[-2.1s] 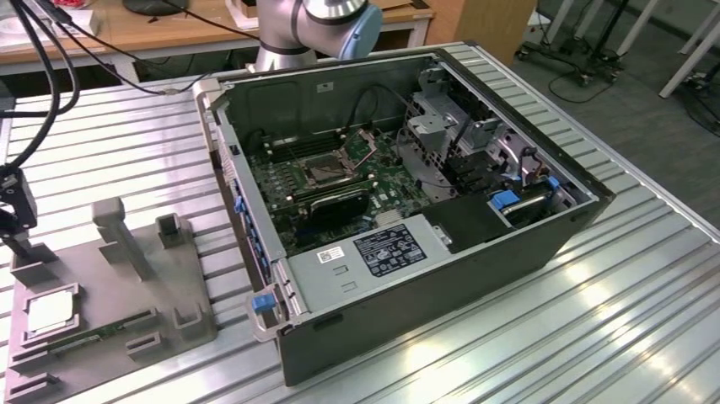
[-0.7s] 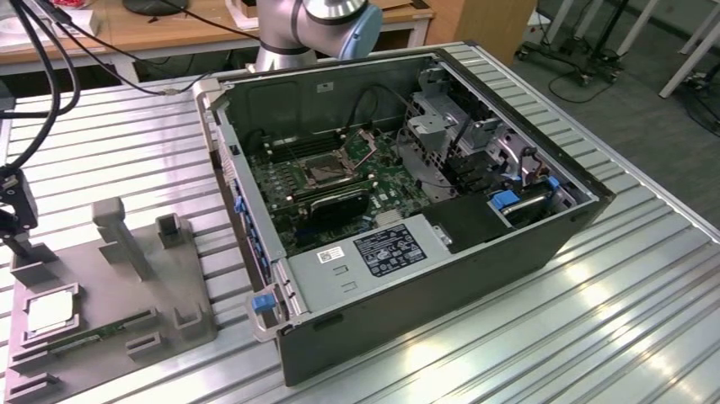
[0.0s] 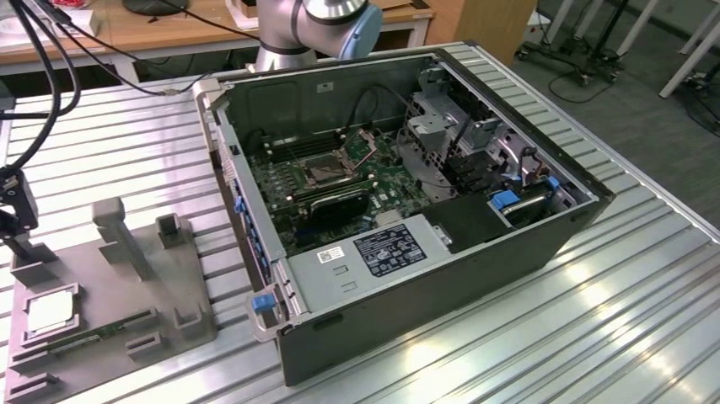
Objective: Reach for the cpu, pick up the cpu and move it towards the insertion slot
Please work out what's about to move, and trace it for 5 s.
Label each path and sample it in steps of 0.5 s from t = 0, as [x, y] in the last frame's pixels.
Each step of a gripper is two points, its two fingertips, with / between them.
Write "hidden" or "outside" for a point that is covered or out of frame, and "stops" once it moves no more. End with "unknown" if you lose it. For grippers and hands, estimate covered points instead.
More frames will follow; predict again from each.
gripper: [29, 253]/outside [30, 255]/outside [32, 261]/outside [36, 268]/outside [41, 276]/outside [50, 277]/outside [53, 280]/outside [55, 287]/outside [64, 290]/[2, 309] [70, 292]/[10, 311] [71, 293]/[12, 312]

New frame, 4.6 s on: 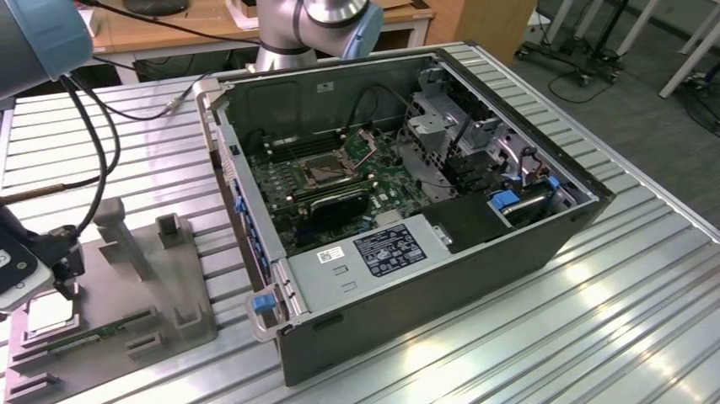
gripper: [71, 293]/[11, 312] [71, 293]/[12, 312] [71, 293]/[12, 312] [71, 293]/[12, 312] [75, 292]/[8, 313] [79, 292]/[8, 315] [82, 293]/[11, 316] [83, 291]/[14, 314] [86, 294]/[17, 316] stops

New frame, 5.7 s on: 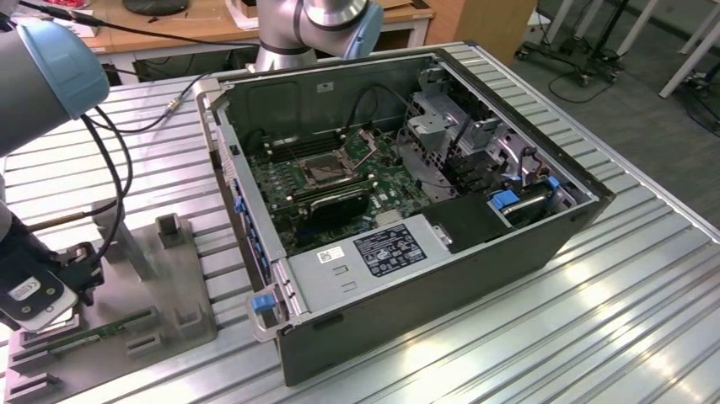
gripper: [90, 298]/[23, 320] [88, 302]/[28, 321] [88, 304]/[29, 324] [88, 303]/[29, 322] [88, 302]/[29, 322] [85, 304]/[34, 321] stops

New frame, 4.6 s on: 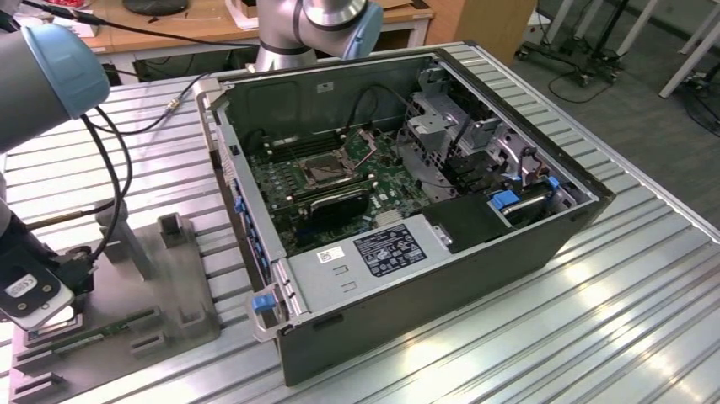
silver CPU in gray holder: [53, 313] [50, 311] [48, 308] [45, 305] [44, 304] [43, 304] [43, 303] [41, 302] [39, 301] [37, 298] [34, 296]
gripper: [80, 306]/[37, 321] [78, 305]/[34, 319] [76, 303]/[32, 317] [74, 301]/[30, 315] [74, 300]/[29, 314] [73, 300]/[28, 314] [72, 299]/[27, 314] [71, 298]/[26, 313] [70, 297]/[24, 311] [68, 295]/[21, 309] [65, 292]/[18, 306]

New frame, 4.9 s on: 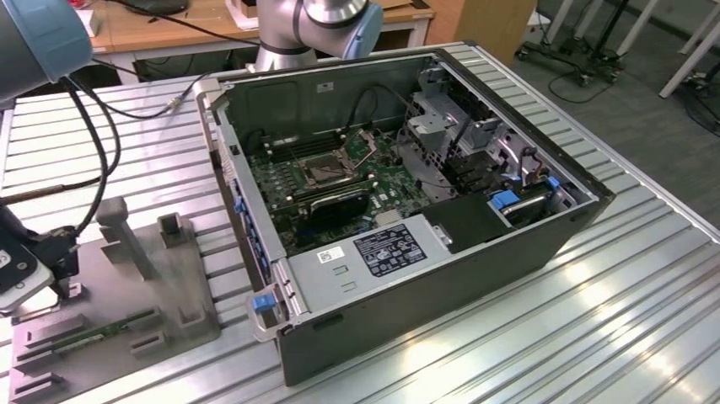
silver CPU in gray holder: [35, 296] [33, 294] [30, 292] [29, 292] [29, 292] [29, 291] [27, 290] [27, 290] [25, 289] stops
gripper: [65, 292]/[18, 307] [63, 290]/[16, 305] [61, 288]/[13, 303] [60, 287]/[12, 302] [60, 287]/[12, 302] [59, 287]/[11, 302] [58, 285]/[10, 300] [58, 285]/[9, 300] stops

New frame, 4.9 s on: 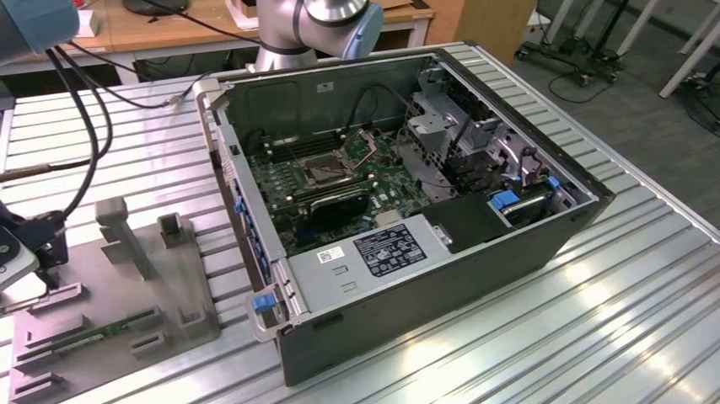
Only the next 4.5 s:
silver CPU in gray holder: [22, 286] [21, 285] [19, 283] [17, 281] [14, 278] [12, 275] [11, 274] stops
gripper: [55, 282]/[5, 297] [53, 281]/[3, 295] [51, 279]/[1, 294] [50, 277]/outside [47, 275]/outside [46, 273]/outside [45, 272]/outside stops

